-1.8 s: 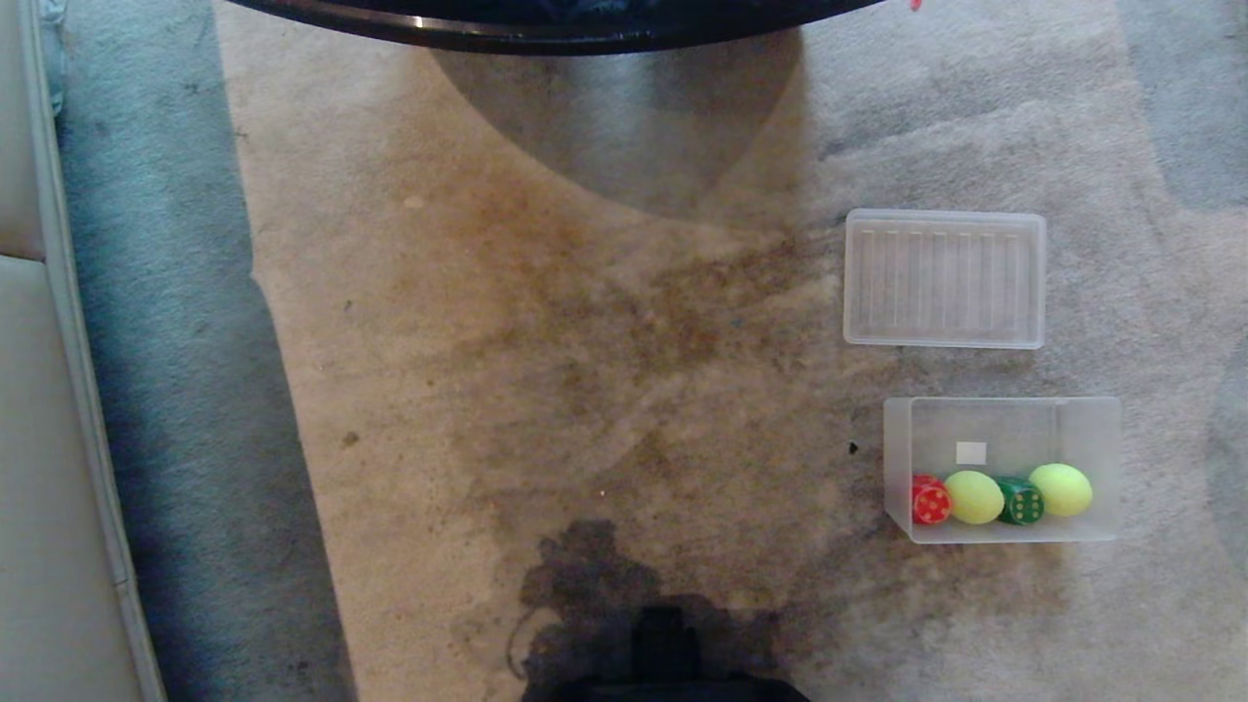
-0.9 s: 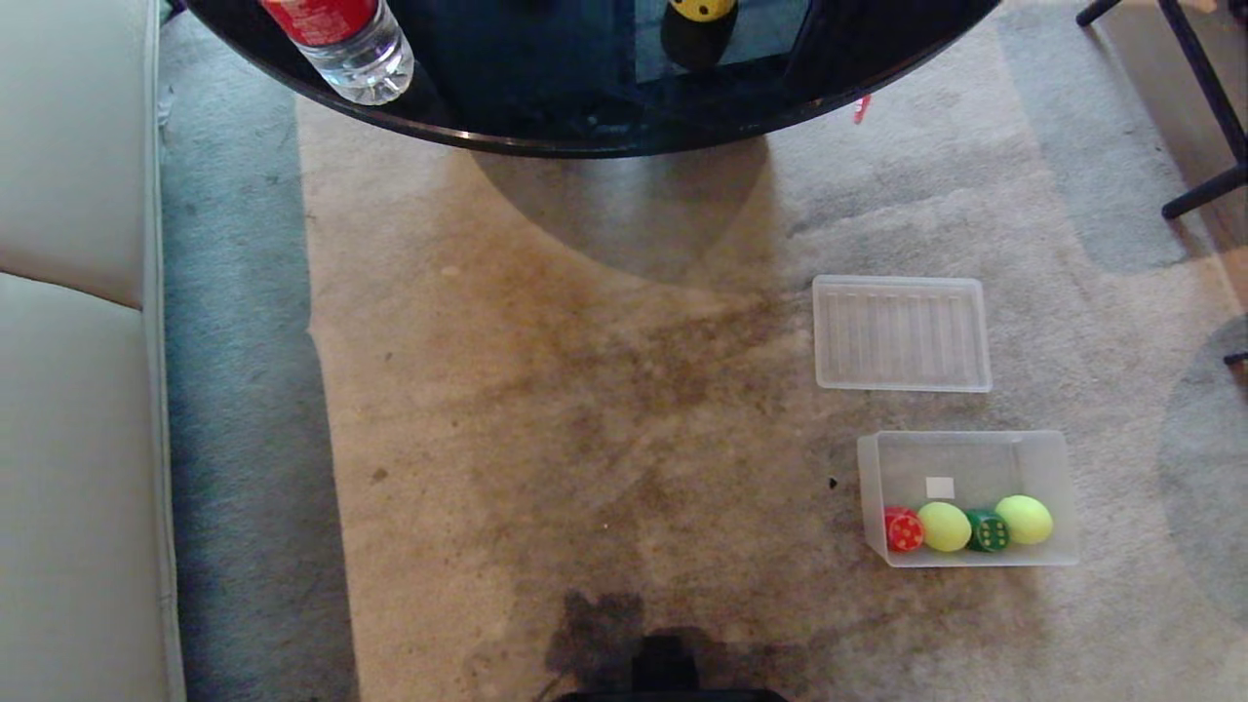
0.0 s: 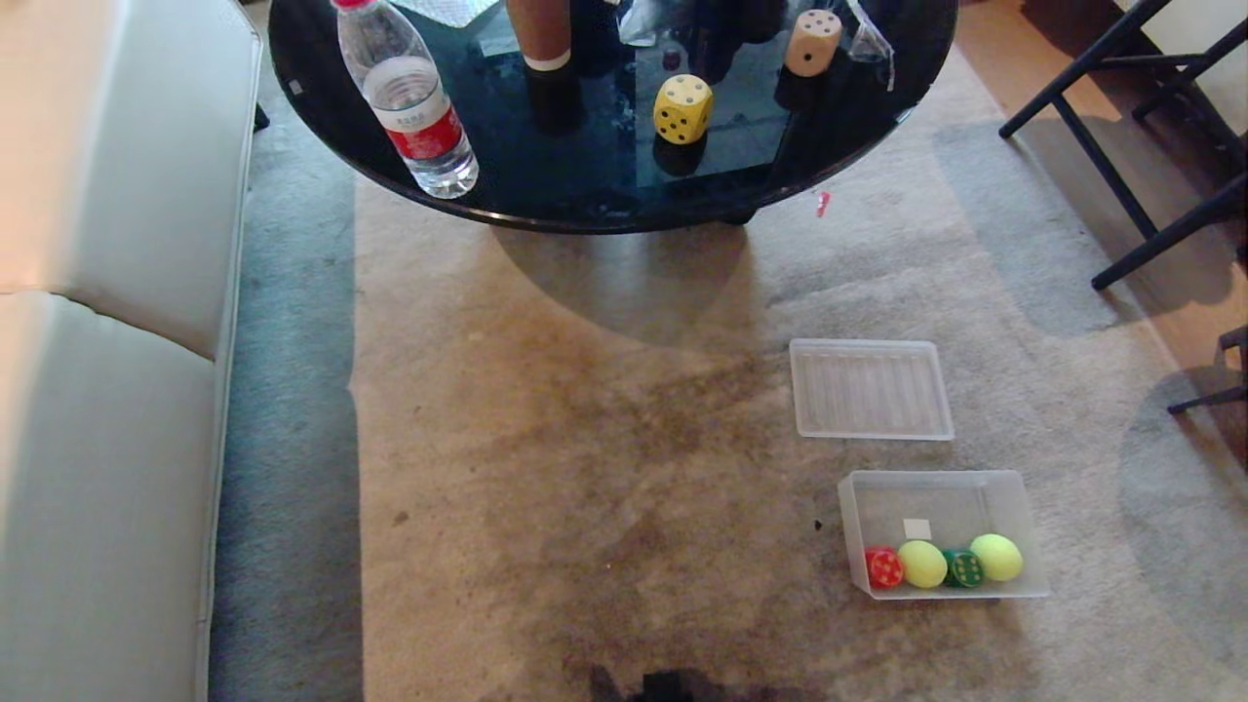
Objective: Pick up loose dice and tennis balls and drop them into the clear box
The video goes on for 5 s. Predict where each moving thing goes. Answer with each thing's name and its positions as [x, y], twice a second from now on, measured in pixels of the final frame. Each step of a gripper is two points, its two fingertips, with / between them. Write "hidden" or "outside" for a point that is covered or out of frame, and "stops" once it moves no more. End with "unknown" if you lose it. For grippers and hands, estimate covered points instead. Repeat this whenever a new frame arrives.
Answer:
beige wooden die: [813, 43] [787, 109] [768, 164] [755, 206] [758, 232] [765, 255] [775, 283] [788, 320] [800, 356] [812, 392] [813, 394]

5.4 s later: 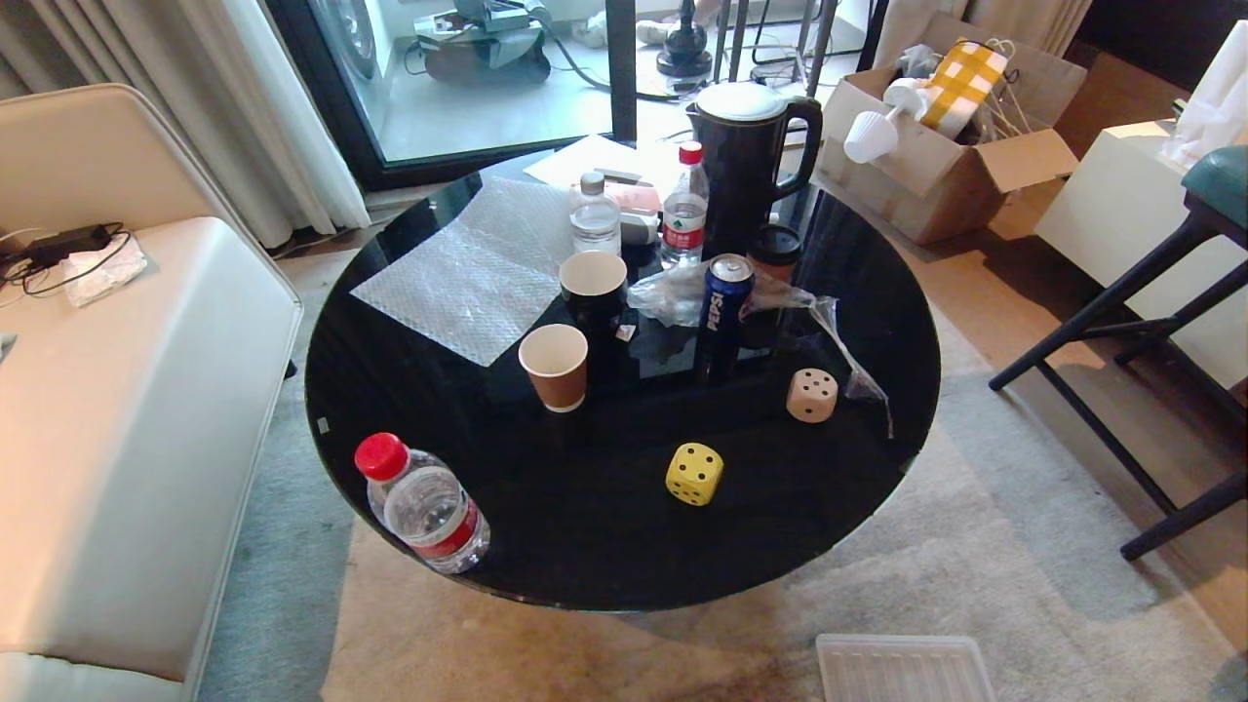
beige wooden die: [813, 394] [813, 394] [813, 394] [813, 394] [813, 394] [813, 394] [813, 394] [813, 394] [817, 382] [832, 368] [911, 363]
robot's right gripper: outside [1140, 381]/[1142, 381] [970, 361]/[997, 360] [879, 384]/[920, 358] [837, 401]/[868, 364] [821, 404]/[842, 361] [813, 410]/[830, 363] [807, 409]/[823, 363] [806, 400]/[817, 369] [820, 383]/[831, 362] [888, 367]/[911, 357]

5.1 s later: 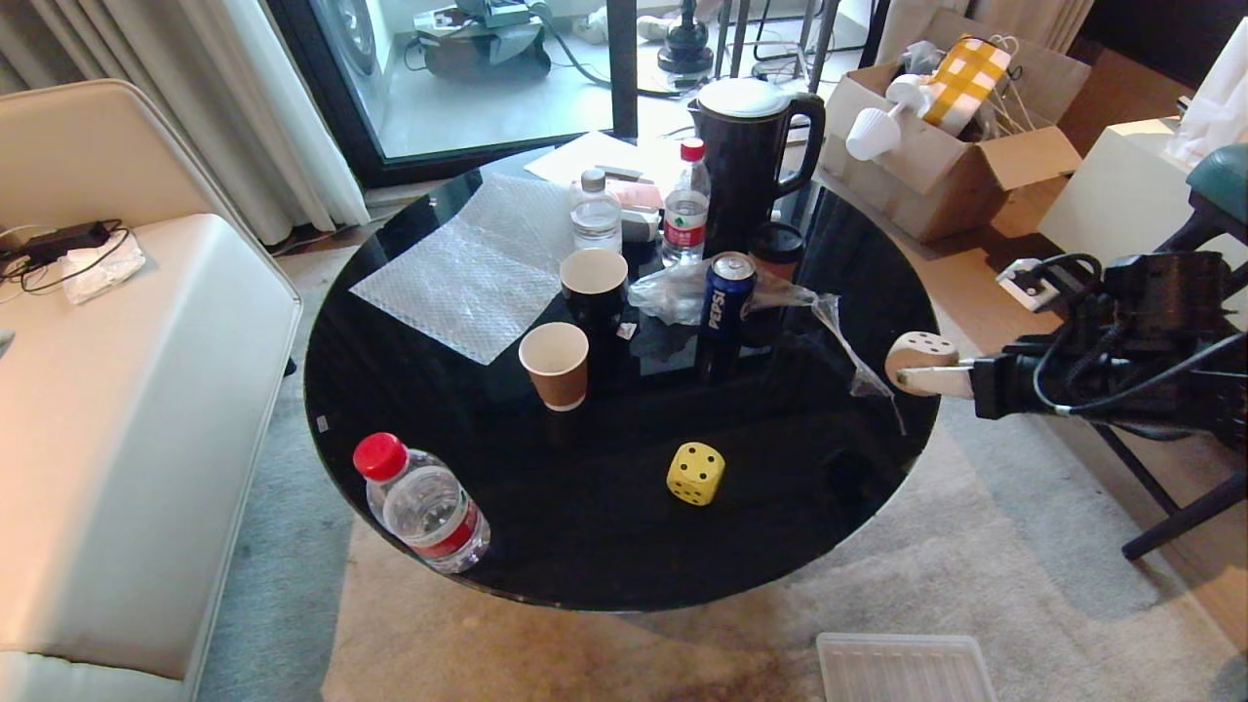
robot's right gripper: [905, 377]/[930, 368] [1000, 447]/[1038, 442] [1131, 597]/[1186, 587] outside outside outside stops

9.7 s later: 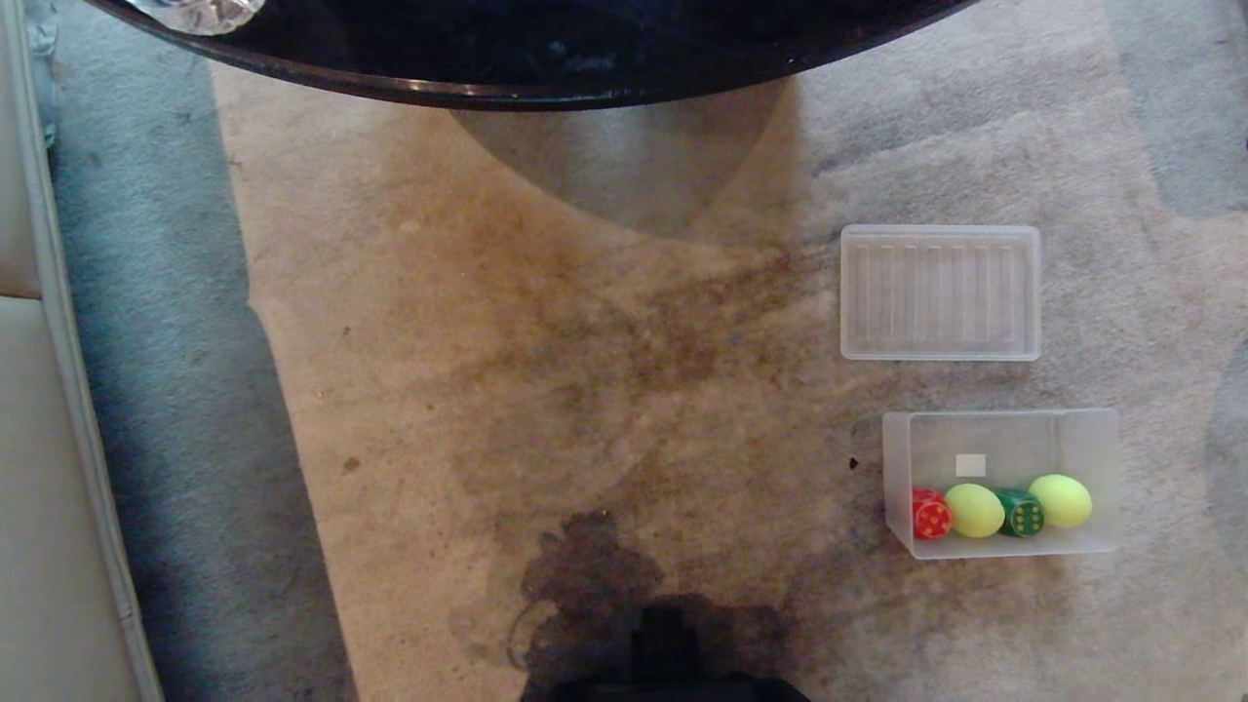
beige wooden die: hidden hidden hidden hidden hidden [1100, 454] [1066, 445] [1030, 434] [998, 425] stops
robot's right gripper: outside outside outside outside [1138, 497]/[1205, 509] [1074, 463]/[1134, 479] [1014, 475]/[1080, 494] [986, 481]/[1073, 506] [1019, 495]/[1075, 510] [1116, 548]/[1118, 548] [1209, 682]/[1212, 682]

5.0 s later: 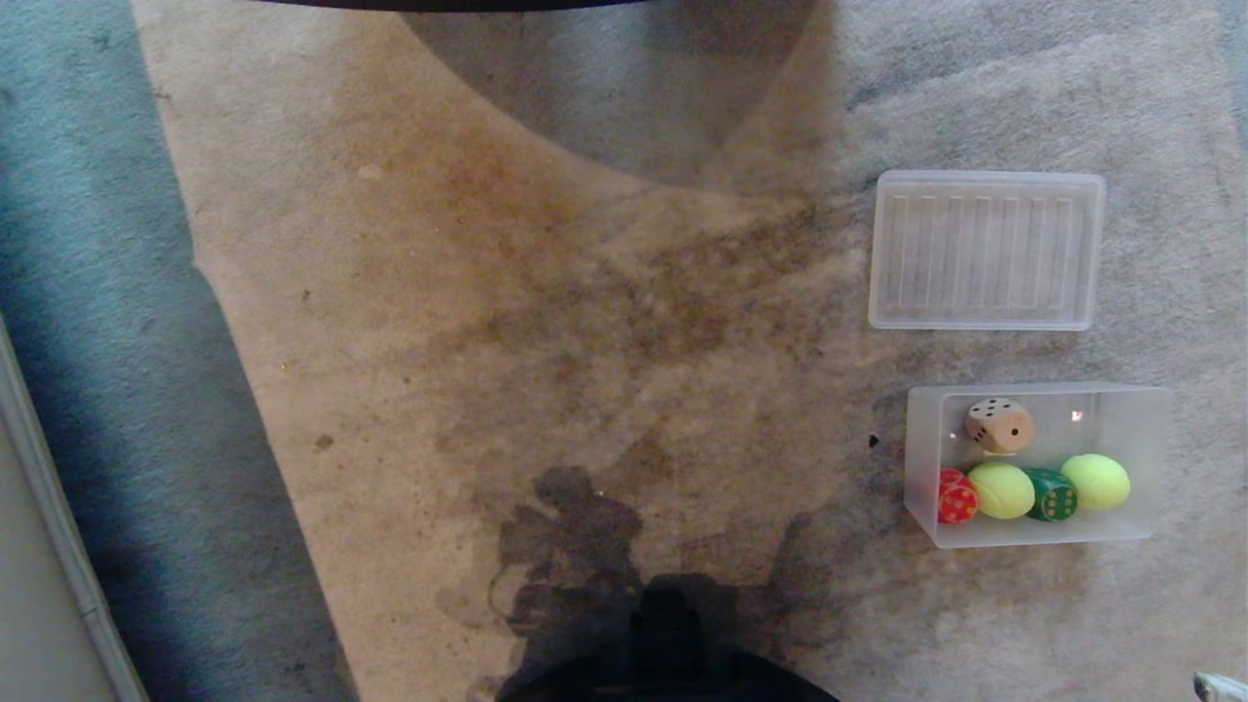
beige wooden die: [998, 425] [998, 425] [998, 425] [985, 433] [963, 449] [942, 468] [927, 490] [914, 510] [902, 532] [895, 555] [891, 577]
robot's right gripper: [1209, 682]/[1212, 682] outside outside stops

